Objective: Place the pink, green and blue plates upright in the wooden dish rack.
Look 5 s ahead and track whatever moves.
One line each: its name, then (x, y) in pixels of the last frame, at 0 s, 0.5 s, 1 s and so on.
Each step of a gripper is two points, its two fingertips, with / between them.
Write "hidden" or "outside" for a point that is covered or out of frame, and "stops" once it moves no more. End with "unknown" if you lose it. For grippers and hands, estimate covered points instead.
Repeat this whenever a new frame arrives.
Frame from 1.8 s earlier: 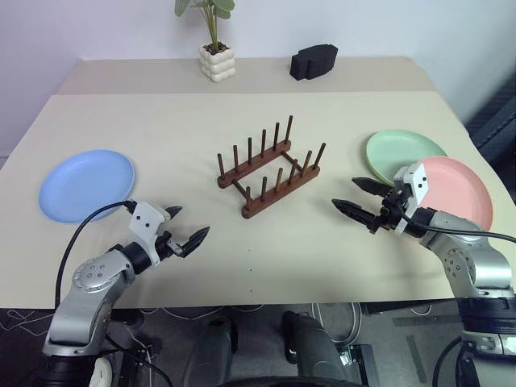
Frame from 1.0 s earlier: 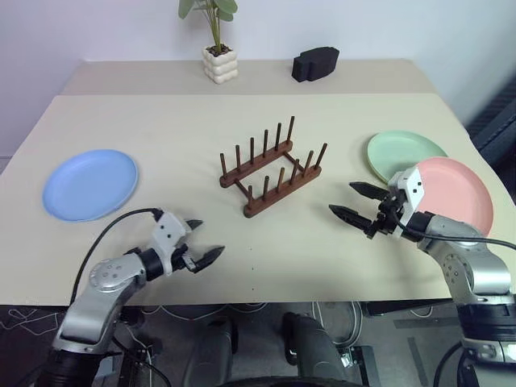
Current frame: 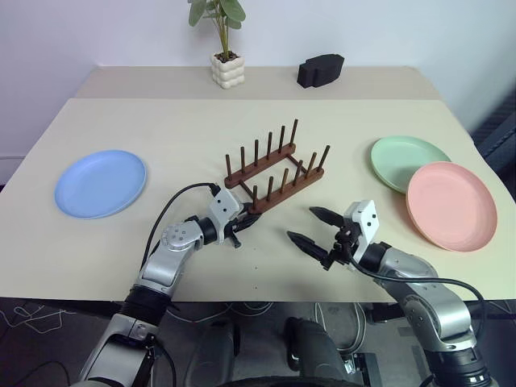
wooden dish rack: (276, 173) (276, 173) (278, 177) (289, 190) (298, 197) (300, 197) (302, 197) (303, 197) (301, 192) (301, 189) (301, 188)
left gripper: (255, 205)/(261, 214) (255, 205)/(261, 214) (250, 207)/(258, 217) (250, 215)/(258, 228) (254, 217)/(260, 232) (252, 209)/(258, 234) (242, 221)/(245, 235) (253, 232)/(254, 236) (262, 226)/(264, 229) (257, 229)/(258, 232) (273, 242)/(273, 245)
right gripper: (286, 231)/(309, 208) (286, 231)/(309, 207) (294, 239)/(316, 215) (301, 248)/(322, 225) (308, 252)/(329, 229) (309, 253)/(330, 230) (318, 246)/(327, 234) (328, 237)/(330, 234) (333, 227)/(334, 224) (343, 230)/(353, 219) (381, 235)/(408, 218)

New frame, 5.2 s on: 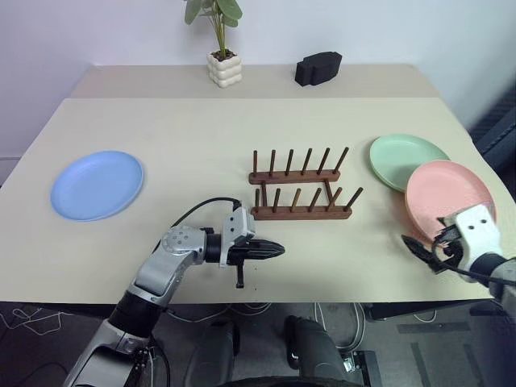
pink plate: (451, 205) (454, 207) (433, 170) (370, 78) (368, 111) (363, 148) (358, 160) (346, 158) (350, 159) (354, 160) (344, 157)
blue plate: (97, 185) (98, 184) (99, 184) (100, 183) (97, 184) (98, 184) (98, 184) (87, 189) (91, 186) (94, 185) (86, 191)
left gripper: (285, 248)/(285, 251) (285, 245)/(286, 248) (285, 241)/(285, 243) (283, 235)/(283, 239) (280, 231)/(281, 234) (279, 232)/(279, 235) (277, 234)/(278, 236) (214, 167)/(230, 181) (218, 173)/(239, 199) (261, 206)/(275, 241) (264, 206)/(277, 243)
right gripper: (401, 235)/(437, 218) (416, 230)/(434, 219) (408, 192)/(418, 185) (367, 107)/(383, 102) (376, 123)/(391, 122) (374, 150)/(389, 150) (397, 122)/(412, 120) (335, 137)/(367, 93) (355, 159)/(386, 123) (412, 164)/(448, 138) (382, 198)/(410, 174)

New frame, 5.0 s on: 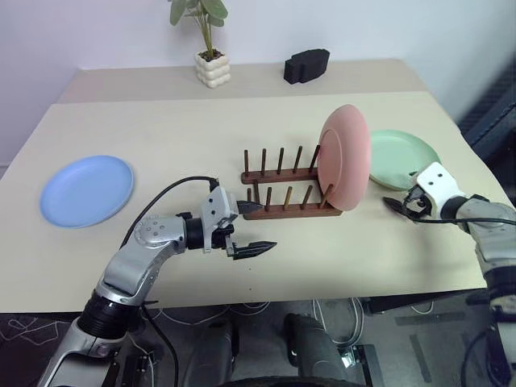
pink plate: (344, 157) (347, 158) (345, 157) (348, 158) (347, 158) (346, 158) (348, 158) (347, 158) (356, 159) (364, 161) (368, 161)
green plate: (401, 160) (422, 161) (500, 54) (394, 19) (295, 99) (302, 122) (314, 115) (318, 113) (313, 131) (309, 148) (305, 158)
left gripper: (264, 206)/(277, 243) (259, 210)/(273, 246) (262, 207)/(277, 242) (264, 206)/(280, 240) (263, 206)/(279, 240) (263, 206)/(278, 239) (261, 205)/(277, 239) (260, 206)/(277, 240) (260, 206)/(276, 240) (259, 206)/(275, 240) (246, 198)/(264, 229)
right gripper: (382, 198)/(410, 174) (397, 189)/(406, 181) (459, 95)/(469, 89) (370, 34)/(393, 28) (298, 112)/(317, 112) (306, 122)/(322, 123) (320, 116)/(335, 119) (324, 114)/(339, 118) (322, 121)/(336, 125) (320, 128)/(333, 132) (308, 135)/(325, 131)

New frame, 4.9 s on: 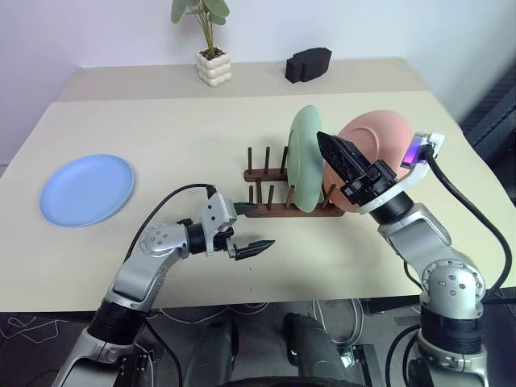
green plate: (306, 159) (302, 157) (304, 156) (306, 156) (313, 157) (319, 158) (327, 164) stops
blue plate: (86, 190) (82, 190) (84, 189) (85, 187) (126, 142) (167, 97) (203, 66) (215, 73) (216, 73) (230, 53) (254, 69)
left gripper: (259, 206)/(275, 240) (196, 163)/(223, 184) (44, 165)/(81, 155) (28, 206)/(42, 210) (69, 147)/(79, 150) (111, 88)/(117, 91) (145, 44)/(149, 46) (152, 47)/(161, 47) (124, 50)/(153, 45) (84, 86)/(123, 81) (115, 129)/(152, 131)
right gripper: (317, 132)/(332, 136) (272, 148)/(297, 108) (231, 168)/(250, 123) (222, 177)/(240, 133) (223, 173)/(238, 127) (225, 169)/(237, 122) (220, 164)/(226, 116) (214, 142)/(215, 122) (215, 130)/(216, 123) (220, 84)/(234, 79) (242, 79)/(260, 78)

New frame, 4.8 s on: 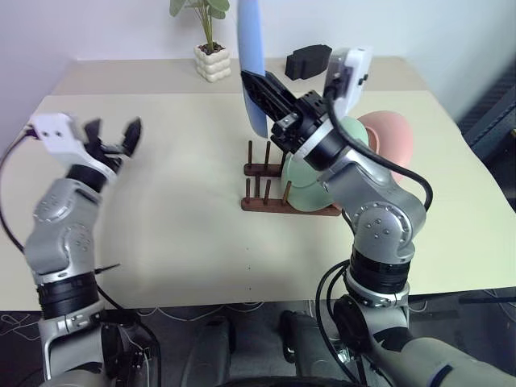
blue plate: (252, 58) (255, 84) (258, 111) (259, 132) (260, 148) (260, 152) (262, 152) (265, 152) stops
left gripper: (100, 119)/(139, 118) (136, 143)/(170, 152) (173, 168)/(200, 186) (184, 177)/(210, 199) (188, 182)/(214, 204) (208, 192)/(230, 217) (226, 201)/(246, 229) (238, 206)/(256, 237) (250, 211)/(266, 244) stops
right gripper: (241, 72)/(260, 71) (244, 89)/(261, 89) (248, 106)/(263, 107) (248, 115)/(266, 117) (242, 115)/(270, 118) (282, 99)/(300, 96) (319, 114)/(326, 108) (335, 154)/(340, 148) (351, 194)/(354, 189) (348, 194)/(352, 190) (332, 180)/(336, 175)

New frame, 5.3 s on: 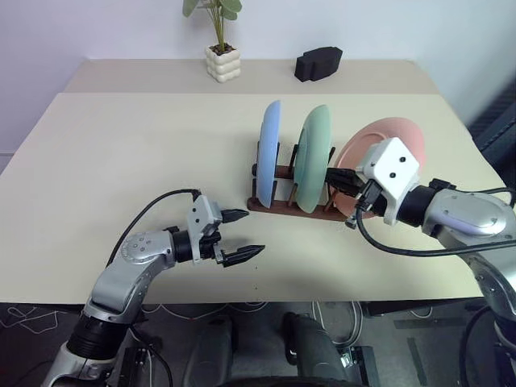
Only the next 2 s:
pink plate: (379, 167) (374, 167) (367, 166) (354, 163) (351, 163)
left gripper: (249, 212)/(265, 246) (254, 213)/(268, 247) (254, 215)/(269, 248) (236, 210)/(253, 240) (201, 193)/(222, 218)
right gripper: (323, 174)/(327, 169) (397, 173)/(400, 169) (401, 172)/(404, 169) (395, 178)/(398, 175) (418, 203)/(422, 200)

